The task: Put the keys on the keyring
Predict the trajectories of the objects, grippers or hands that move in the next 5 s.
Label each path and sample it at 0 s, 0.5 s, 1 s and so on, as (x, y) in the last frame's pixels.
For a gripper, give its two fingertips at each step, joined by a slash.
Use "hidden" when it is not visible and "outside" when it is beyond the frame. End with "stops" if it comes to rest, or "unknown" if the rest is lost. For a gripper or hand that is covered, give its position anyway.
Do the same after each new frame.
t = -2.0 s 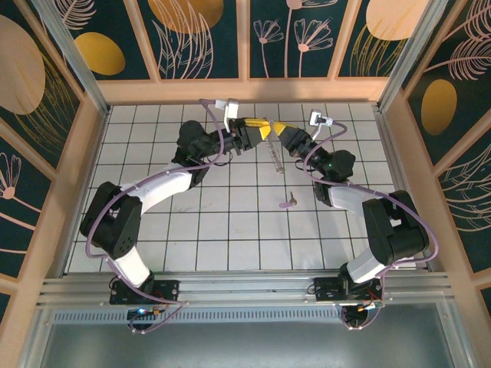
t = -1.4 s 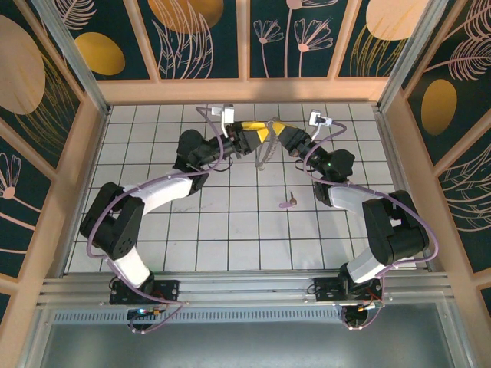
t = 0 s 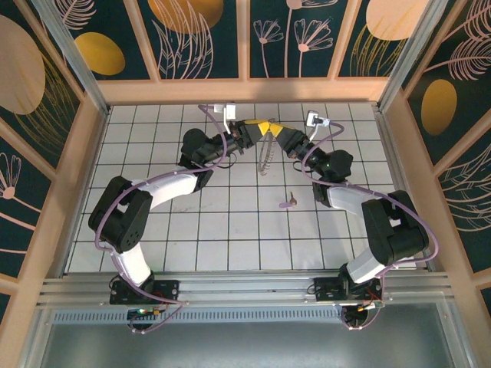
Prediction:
large metal keyring with small rings: (267, 148) (269, 151) (272, 154) (280, 156) (272, 158) (274, 154) (278, 147) (276, 146) (273, 144) stops
robot's left gripper: (268, 124)/(268, 124) (272, 126)/(272, 126) (279, 121)/(279, 121) (281, 129)/(281, 129) (280, 131)/(280, 131) (279, 129)/(279, 129) (260, 115)/(265, 119) (264, 115)/(266, 118) (268, 119)/(270, 121) (270, 120)/(272, 122) (273, 122)/(273, 122)
robot's right gripper: (273, 125)/(273, 125) (283, 123)/(283, 122) (289, 133)/(290, 130) (282, 136)/(283, 133) (281, 135)/(282, 133) (281, 132)/(281, 132) (287, 124)/(287, 124) (287, 121)/(287, 121) (280, 124)/(280, 124) stops

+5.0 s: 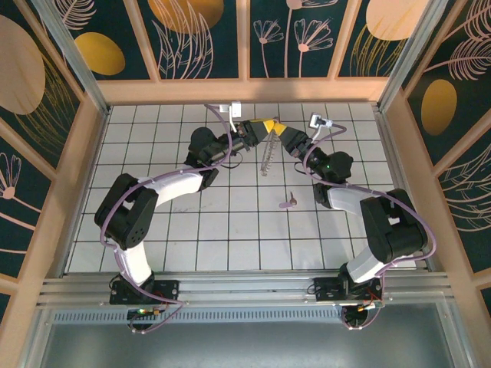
large metal keyring with small rings: (270, 146) (276, 152) (283, 155) (284, 156) (280, 155) (279, 150) (278, 148) stops
robot's left gripper: (273, 122)/(273, 122) (276, 126)/(276, 126) (285, 128)/(285, 128) (285, 133)/(285, 133) (284, 131)/(284, 132) (265, 118)/(270, 120) (270, 119)/(273, 121) (272, 120)/(274, 121) (276, 124)/(277, 125) stops
robot's right gripper: (277, 124)/(277, 124) (290, 124)/(290, 123) (292, 131)/(293, 129) (289, 135)/(289, 134) (286, 134)/(286, 134) (290, 127)/(290, 127) (285, 126)/(285, 126) stops

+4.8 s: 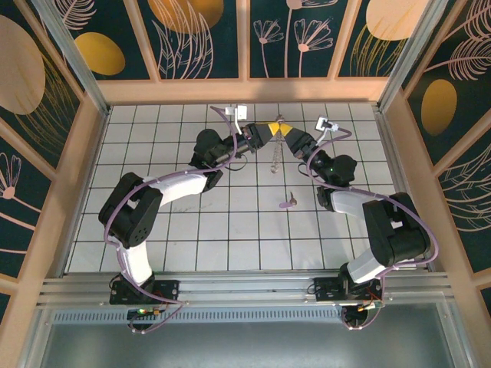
large metal keyring with small rings: (278, 144) (277, 146) (275, 148) (273, 146) (285, 151) (283, 163) (282, 164) (286, 169) (285, 169) (283, 169) (280, 168)
robot's left gripper: (278, 125)/(278, 125) (278, 124)/(278, 125) (279, 123)/(280, 124) (280, 124)/(280, 125) (283, 135)/(283, 135) (287, 142)/(287, 142) stops
robot's right gripper: (283, 125)/(283, 125) (283, 124)/(283, 124) (282, 124)/(282, 124) (284, 125)/(284, 125) (302, 130)/(304, 129) (300, 146)/(302, 143) (296, 151)/(298, 148) (292, 146)/(293, 143) (293, 146)/(294, 143) (296, 146)/(297, 142) (288, 145)/(289, 142)

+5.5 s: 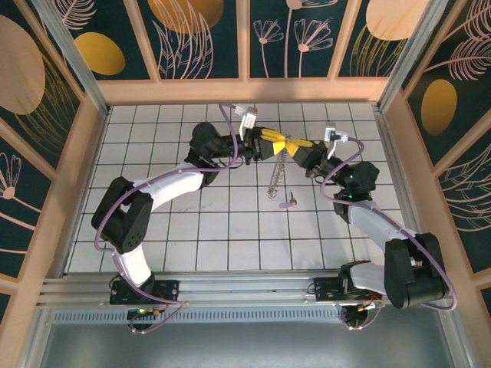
large metal keyring with small rings: (278, 167) (279, 165) (280, 163) (279, 159) (281, 155) (276, 157) (276, 158) (278, 159) (285, 163) stops
robot's left gripper: (284, 139)/(284, 143) (275, 132)/(275, 135) (278, 135)/(278, 137) (278, 134)/(278, 137) (278, 133)/(278, 136) (279, 135)/(279, 137) (279, 135)/(279, 135) (279, 133)/(279, 134) (281, 136)/(281, 136) (290, 140)/(290, 141) (288, 143)/(288, 143)
robot's right gripper: (288, 143)/(288, 143) (290, 141)/(290, 141) (290, 136)/(290, 136) (286, 136)/(286, 136) (287, 134)/(287, 134) (283, 135)/(284, 135) (283, 134)/(283, 134) (282, 134)/(282, 134) (290, 132)/(291, 129) (307, 136)/(310, 132) (303, 140)/(305, 137)

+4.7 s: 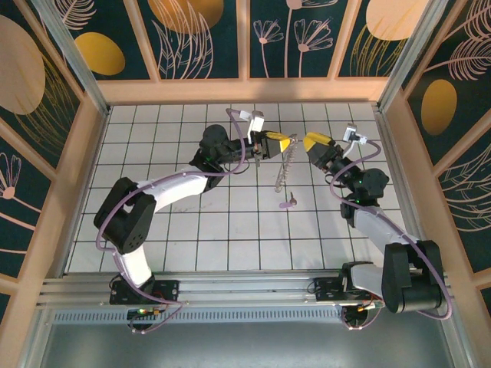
large metal keyring with small rings: (286, 164) (286, 163) (285, 164) (285, 162) (283, 165) (279, 167) (275, 162) (277, 159) (278, 162) (277, 161) (275, 157)
robot's left gripper: (289, 140)/(289, 140) (288, 143)/(288, 143) (289, 140)/(289, 140) (288, 140)/(288, 140) (286, 143)/(286, 144) (279, 140)/(279, 140) (276, 136)/(276, 136) (277, 136)/(277, 136) (280, 138)/(280, 138) (274, 135)/(275, 135) (275, 134)/(275, 134)
robot's right gripper: (306, 138)/(309, 134) (300, 143)/(301, 140) (293, 146)/(294, 143) (304, 141)/(306, 137) (309, 141)/(311, 138) (310, 149)/(312, 148) (308, 154)/(310, 154) (305, 155)/(308, 156) (302, 145)/(303, 144) (295, 140)/(296, 136) (287, 137)/(287, 133)

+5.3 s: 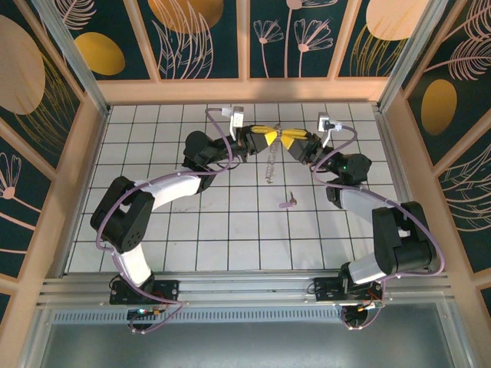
large metal keyring with small rings: (273, 155) (275, 156) (277, 156) (278, 155) (274, 154) (273, 154) (271, 155) (273, 154) (274, 156) (267, 156) (261, 156)
robot's left gripper: (275, 132)/(275, 133) (276, 133)/(276, 133) (276, 132)/(276, 132) (272, 128)/(272, 131) (272, 127)/(272, 131) (273, 129)/(273, 132) (274, 128)/(274, 129) (274, 128)/(274, 128) (275, 133)/(275, 133) (266, 132)/(266, 132) (262, 135)/(262, 135)
robot's right gripper: (283, 136)/(283, 133) (281, 133)/(281, 131) (281, 132)/(281, 132) (283, 128)/(283, 128) (284, 125)/(284, 125) (280, 127)/(280, 127) (279, 126)/(279, 126) (278, 125)/(278, 125) (297, 124)/(297, 122) (287, 121)/(293, 122) (277, 124)/(286, 127)

